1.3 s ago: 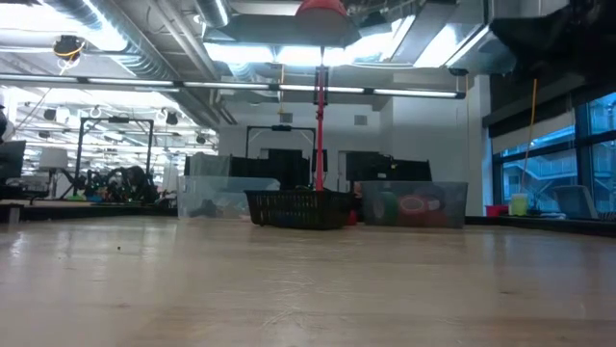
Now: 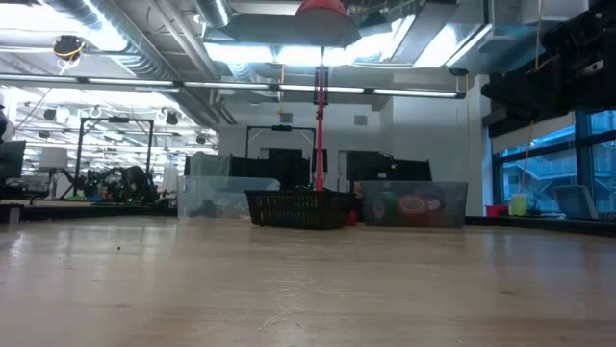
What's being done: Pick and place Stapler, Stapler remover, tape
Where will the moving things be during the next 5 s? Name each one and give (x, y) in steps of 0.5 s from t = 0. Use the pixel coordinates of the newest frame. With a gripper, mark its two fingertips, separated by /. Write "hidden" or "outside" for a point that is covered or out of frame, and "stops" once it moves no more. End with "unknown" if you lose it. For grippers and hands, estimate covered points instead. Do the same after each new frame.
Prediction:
robot's left gripper: outside outside outside outside (155, 13)/outside (157, 17)/outside (162, 30)/(137, 5) (164, 79)/(140, 64) (165, 79)/(140, 64) (163, 78)/(137, 62) (162, 77)/(135, 60)

